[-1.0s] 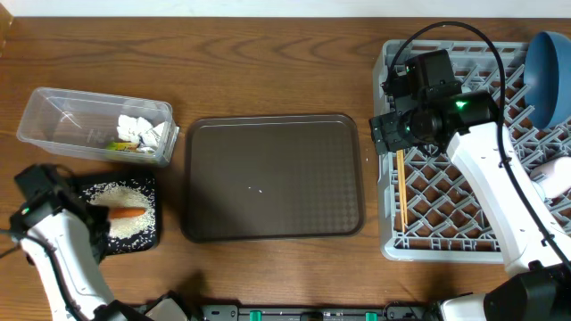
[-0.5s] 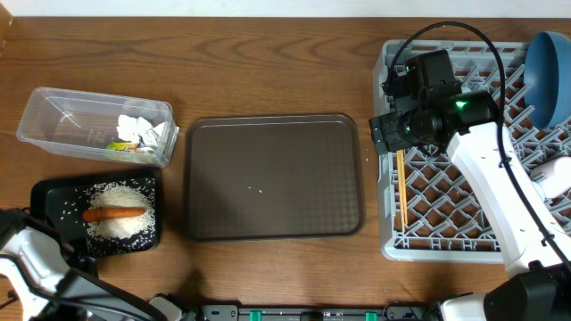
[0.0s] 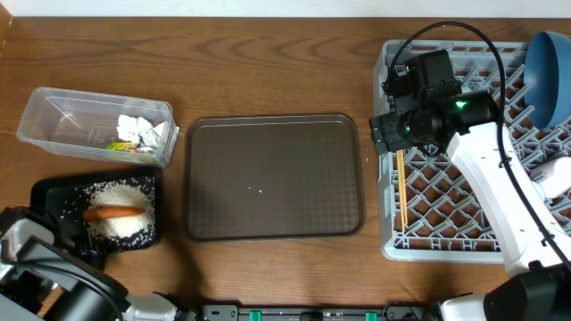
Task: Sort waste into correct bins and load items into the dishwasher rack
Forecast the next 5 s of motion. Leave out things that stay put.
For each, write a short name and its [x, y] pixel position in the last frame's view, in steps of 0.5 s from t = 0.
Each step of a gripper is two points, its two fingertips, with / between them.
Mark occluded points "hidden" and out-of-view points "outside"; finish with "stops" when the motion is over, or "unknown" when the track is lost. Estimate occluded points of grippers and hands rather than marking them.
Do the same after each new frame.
black food waste tray: [95, 213] [99, 190] [101, 185] stops
clear plastic bin: [97, 126] [100, 119] [101, 114] stops
robot's left gripper: [98, 271]/[97, 270] [94, 243]/[94, 242] [103, 246]/[103, 236] [99, 218]/[104, 193] [178, 155]/[209, 140] [162, 185]/[206, 180] [145, 192]/[197, 189] [149, 206]/[201, 203] stops
robot's right gripper: [373, 137]/[411, 127] [373, 138]/[411, 128] [373, 139]/[411, 129] [369, 138]/[411, 126] [362, 112]/[405, 102] [404, 135]/[450, 138] [423, 164]/[475, 165] [428, 211]/[481, 213] [431, 217]/[484, 220] [437, 182]/[492, 182] [423, 178]/[475, 177]

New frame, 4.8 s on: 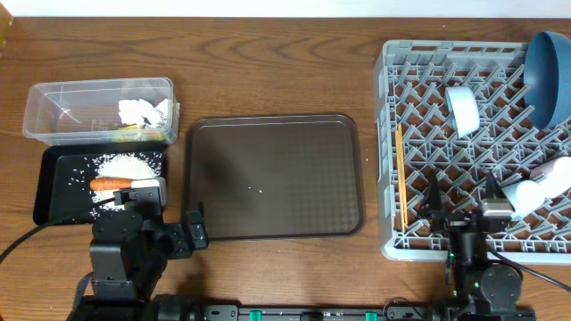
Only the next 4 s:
robot's left gripper: [149, 206]/[201, 203] [149, 206]/[201, 203] [149, 206]/[201, 203] [149, 206]/[201, 203] [151, 211]/[201, 208] [156, 181]/[204, 179] [160, 183]/[207, 182] stops
robot's right gripper: [431, 173]/[485, 173] [419, 183]/[470, 181] stops

